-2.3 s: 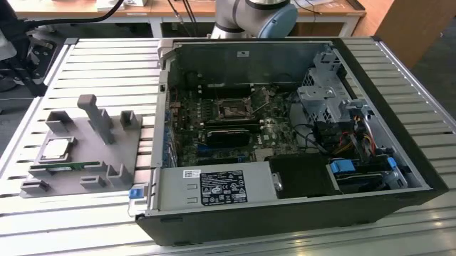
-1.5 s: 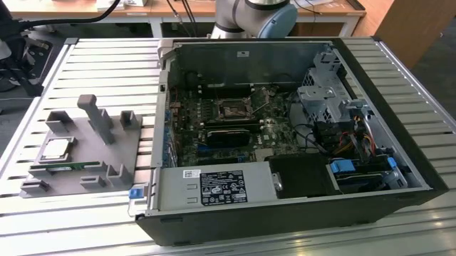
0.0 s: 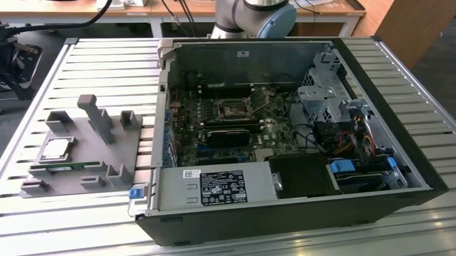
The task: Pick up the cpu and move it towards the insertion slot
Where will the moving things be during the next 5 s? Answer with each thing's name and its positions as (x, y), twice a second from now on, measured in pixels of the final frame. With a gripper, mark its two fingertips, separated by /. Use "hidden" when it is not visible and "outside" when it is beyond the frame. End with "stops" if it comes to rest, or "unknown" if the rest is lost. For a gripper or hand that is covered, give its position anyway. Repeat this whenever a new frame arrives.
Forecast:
gripper: (31, 96)/(30, 96) (25, 98)/(25, 98) (25, 99)/(24, 99) (26, 101)/(26, 101) (27, 103)/(26, 103) (27, 105)/(26, 105) (30, 107)/(24, 107) (37, 108)/(19, 109) (42, 109)/(14, 111) (45, 111)/(13, 113) (46, 113)/(15, 114)

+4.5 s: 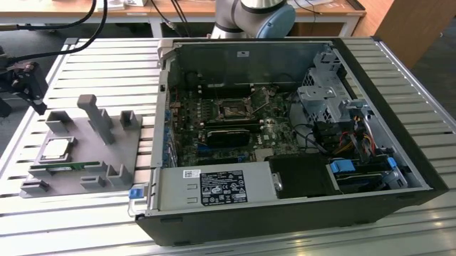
gripper: (45, 111)/(13, 113) (46, 113)/(15, 114) (47, 114)/(16, 116) (48, 116)/(17, 118) (49, 118)/(19, 120) (50, 119)/(20, 121) (51, 121)/(21, 123) (52, 122)/(22, 124) (53, 124)/(24, 126) (55, 125)/(25, 127) (58, 127)/(25, 129)

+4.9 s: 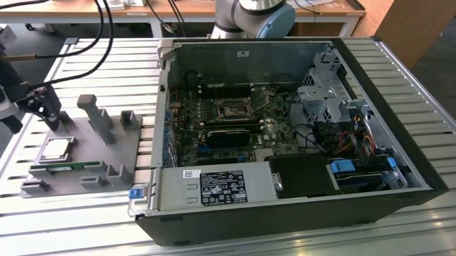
gripper: (57, 127)/(25, 129) (59, 129)/(27, 131) (61, 130)/(29, 133) (62, 132)/(30, 134) (63, 134)/(32, 136) (64, 135)/(33, 137) (65, 136)/(34, 138) (66, 138)/(36, 140) (67, 139)/(36, 141) (68, 141)/(38, 143) (69, 142)/(39, 144)

